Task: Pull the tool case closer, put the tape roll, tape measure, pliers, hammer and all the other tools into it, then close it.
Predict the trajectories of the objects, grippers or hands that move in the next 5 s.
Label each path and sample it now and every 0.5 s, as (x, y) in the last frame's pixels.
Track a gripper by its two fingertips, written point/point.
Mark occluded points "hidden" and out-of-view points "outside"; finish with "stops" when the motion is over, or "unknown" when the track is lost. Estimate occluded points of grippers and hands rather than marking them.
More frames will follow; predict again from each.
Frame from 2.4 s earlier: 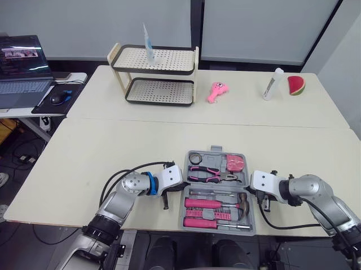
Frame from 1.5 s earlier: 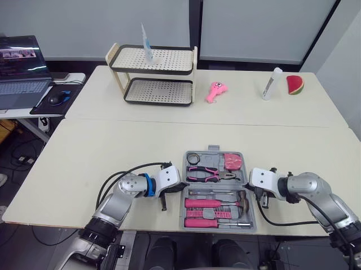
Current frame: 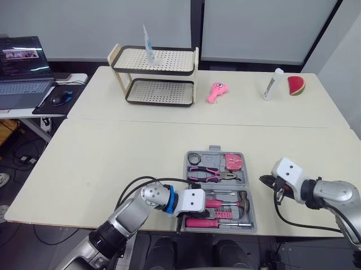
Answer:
grey tool case: (218, 191) (218, 191) (218, 191) (217, 191) (214, 191) (211, 190) stops
black tape roll: (195, 159) (195, 159) (193, 159) (193, 159) (187, 160) (183, 160) (181, 160) (179, 159) (182, 163) stops
pink tape measure: (234, 162) (234, 162) (233, 162) (232, 162) (227, 160) (224, 158) (223, 157) (222, 156) (221, 160) stops
pink and black pliers: (212, 174) (213, 174) (212, 174) (211, 175) (207, 175) (203, 175) stops
left gripper: (210, 213)/(209, 215) (212, 213)/(211, 215) (212, 213)/(210, 215) (211, 213)/(210, 215) (209, 215)/(208, 217) (208, 216)/(207, 218) (207, 216)/(206, 219) (206, 217)/(205, 219) (208, 212)/(206, 214) (156, 192)/(155, 195) (175, 192)/(174, 194)
right gripper: (259, 179)/(260, 177) (250, 169)/(255, 165) (236, 166)/(249, 161) (229, 164)/(241, 162) (222, 162)/(235, 161) (219, 160)/(232, 158) (218, 158)/(231, 154) (218, 156)/(230, 150) (230, 156)/(244, 146) (253, 173)/(258, 166) (245, 182)/(246, 180)

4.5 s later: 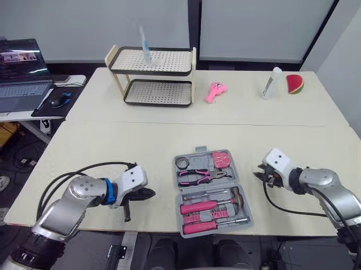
black tape roll: (182, 163) (182, 163) (187, 161) (195, 159) stops
pink tape measure: (221, 160) (221, 159) (226, 161) (235, 164) stops
pink and black pliers: (202, 177) (202, 177) (206, 175) (212, 175) stops
left gripper: (156, 192)/(155, 195) (175, 192)/(174, 194) (185, 187)/(184, 188) (189, 183)/(188, 185) (188, 184)/(187, 186) (202, 202)/(201, 205) (209, 210)/(208, 213) (212, 213)/(211, 216) stops
right gripper: (253, 173)/(258, 166) (245, 182)/(246, 180) (240, 184)/(241, 183) (243, 190)/(244, 188) (245, 190)/(246, 188) (253, 186)/(254, 184) (256, 185)/(257, 183) (254, 182)/(256, 180) (247, 172)/(253, 168) (233, 161)/(244, 160) (226, 162)/(238, 160)

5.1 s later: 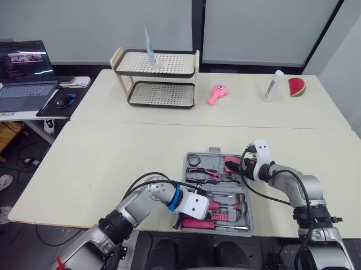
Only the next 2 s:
black tape roll: (193, 160) (191, 158) (189, 158) (189, 161) (191, 167)
pink tape measure: (233, 164) (232, 162) (232, 161) (238, 166) (241, 173)
left gripper: (212, 215)/(210, 217) (210, 215)/(208, 218) (207, 216)/(205, 218) (193, 215)/(191, 217) (160, 214)/(159, 217)
right gripper: (225, 163)/(237, 161) (222, 159)/(235, 158) (220, 158)/(233, 154) (224, 169)/(233, 152) (231, 183)/(238, 159)

